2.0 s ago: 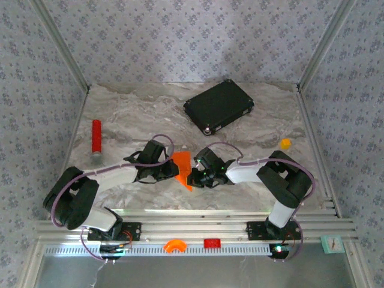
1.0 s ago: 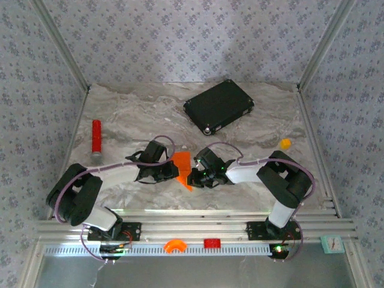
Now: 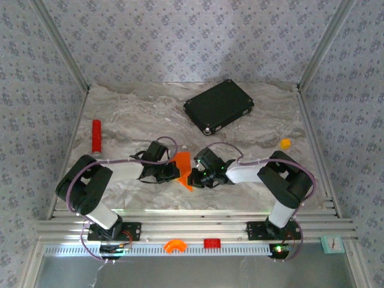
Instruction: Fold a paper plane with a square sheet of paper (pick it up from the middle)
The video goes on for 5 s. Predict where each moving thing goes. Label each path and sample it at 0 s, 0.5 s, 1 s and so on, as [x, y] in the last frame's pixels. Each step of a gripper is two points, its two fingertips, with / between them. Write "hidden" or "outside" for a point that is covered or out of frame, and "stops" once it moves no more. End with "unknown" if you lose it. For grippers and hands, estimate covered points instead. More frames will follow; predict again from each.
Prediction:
robot's left gripper: [179, 176]/[179, 176] [178, 176]/[179, 175] [178, 175]/[179, 175] [178, 175]/[179, 175] [183, 174]/[184, 174] [176, 173]/[177, 173] [168, 167]/[168, 167] [166, 160]/[166, 160] [167, 161]/[169, 160] [167, 168]/[172, 162] [171, 165]/[177, 158]
robot's right gripper: [189, 184]/[189, 184] [182, 180]/[182, 180] [189, 190]/[190, 190] [184, 182]/[185, 182] [186, 185]/[186, 185] [186, 185]/[186, 185] [186, 185]/[186, 185] [191, 181]/[192, 182] [188, 169]/[196, 171] [191, 173]/[191, 173] [194, 170]/[194, 170]

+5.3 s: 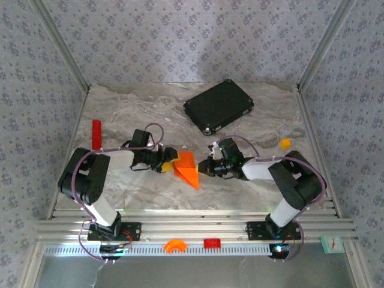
orange folded paper: [186, 168] [187, 167] [187, 166] [185, 165] [183, 164] [182, 163] [180, 163] [179, 163] [179, 163] [178, 165] [177, 168]
robot's left gripper: [173, 166]/[180, 158] [182, 161]/[185, 158] [182, 160]/[182, 159] [176, 158]/[176, 158] [176, 158]/[176, 157] [177, 159]/[179, 157] [178, 158]/[180, 156] [179, 157]/[180, 156] [179, 158]/[180, 157] [176, 157]/[179, 155] [173, 157]/[179, 153]
robot's right gripper: [197, 170]/[197, 170] [197, 169]/[197, 170] [199, 168]/[201, 169] [203, 164]/[210, 164] [199, 174]/[206, 171] [188, 183]/[193, 177] [192, 180]/[194, 177] [192, 180]/[194, 178] [191, 179]/[191, 179] stops

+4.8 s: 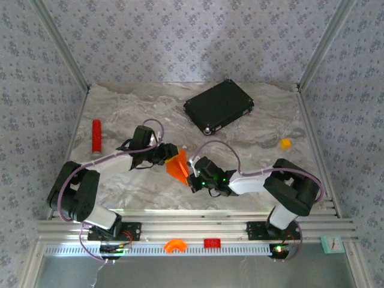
orange folded paper: [178, 167] [177, 169] [176, 169] [176, 168] [174, 166] [171, 163] [171, 165] stops
robot's left gripper: [174, 157]/[179, 153] [174, 158]/[180, 154] [175, 159]/[178, 156] [175, 159]/[178, 156] [164, 153]/[171, 147] [160, 160]/[167, 153] [165, 158]/[166, 158] [172, 161]/[172, 160] [175, 162]/[175, 161] stops
robot's right gripper: [188, 179]/[188, 178] [188, 180]/[188, 180] [187, 179]/[189, 178] [188, 178]/[189, 178] [188, 178]/[188, 178] [181, 176]/[181, 176] stops

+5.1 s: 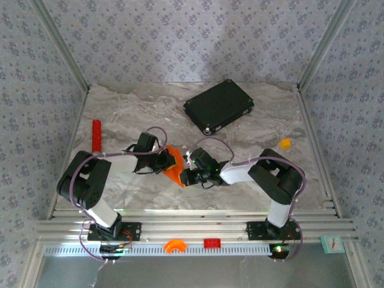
robot's left gripper: [176, 164]/[176, 163] [172, 157]/[178, 152] [165, 160]/[174, 153] [165, 162]/[170, 157] [167, 161]/[170, 159] [167, 161]/[170, 159] [165, 161]/[169, 157] [156, 158]/[163, 152] [160, 158]/[162, 156] [168, 167]/[168, 166] [163, 171]/[163, 170]

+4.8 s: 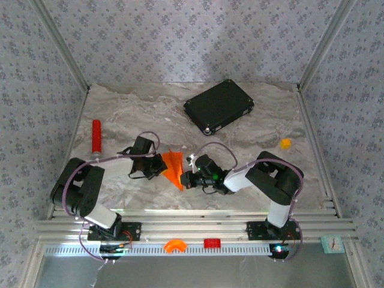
robot's left gripper: [165, 169]/[166, 169] [161, 169]/[161, 169] [164, 163]/[164, 163] [165, 169]/[165, 169] [160, 171]/[161, 171] [165, 164]/[165, 164] [174, 165]/[174, 165] [175, 165]/[175, 165] [172, 167]/[172, 167] stops

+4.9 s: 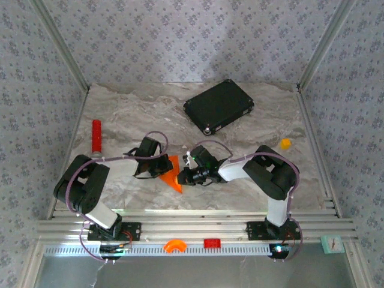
robot's right gripper: [178, 182]/[178, 182] [180, 189]/[181, 189] [181, 191]/[182, 192] [182, 193]/[184, 193] [173, 174]/[173, 175] [176, 187]/[176, 187] [179, 192]/[179, 192] [171, 176]/[171, 176] [177, 188]/[177, 188] [181, 182]/[181, 182] [176, 176]/[176, 176]

